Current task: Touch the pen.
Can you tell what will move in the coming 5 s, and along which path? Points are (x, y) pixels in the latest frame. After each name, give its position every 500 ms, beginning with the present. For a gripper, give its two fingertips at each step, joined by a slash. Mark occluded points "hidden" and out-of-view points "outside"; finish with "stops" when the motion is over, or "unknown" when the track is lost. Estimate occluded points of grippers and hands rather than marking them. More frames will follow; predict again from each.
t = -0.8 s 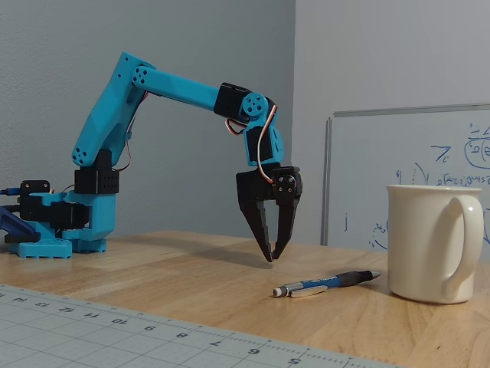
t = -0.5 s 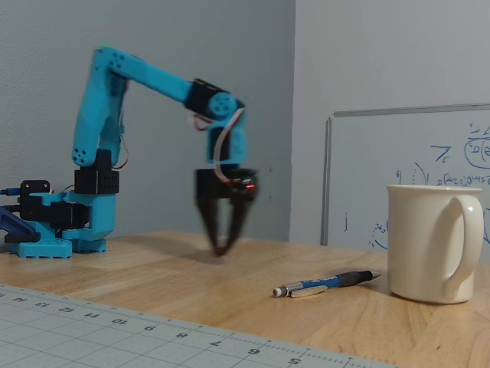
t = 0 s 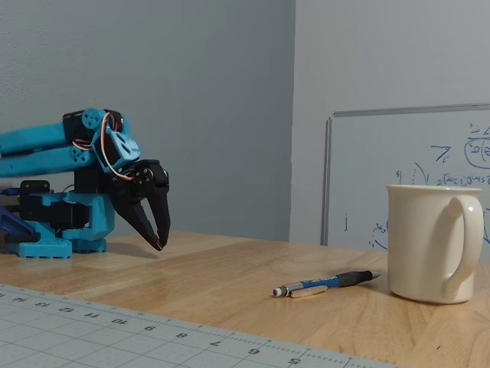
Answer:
blue and black pen: (327, 284) (327, 284) (327, 284) (327, 284) (327, 284) (327, 284) (327, 284) (327, 284) (323, 278) (318, 276) (316, 277)
black robot gripper: (160, 250)/(164, 245) (201, 225)/(205, 220) (242, 200)/(247, 195) (283, 175)/(288, 169) (341, 213)/(345, 207) (367, 243)/(372, 237) (364, 260)/(368, 254) (356, 276)/(360, 270) (339, 285)/(344, 279) (332, 266)/(337, 260) (332, 253)/(337, 247)

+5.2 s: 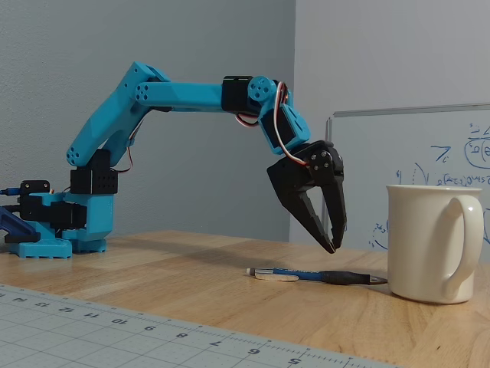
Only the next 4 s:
black robot gripper: (332, 253)/(337, 248) (334, 252)/(338, 247) (332, 257)/(337, 252) (330, 262)/(335, 257) (328, 267)/(333, 262) (327, 271)/(332, 266) stops

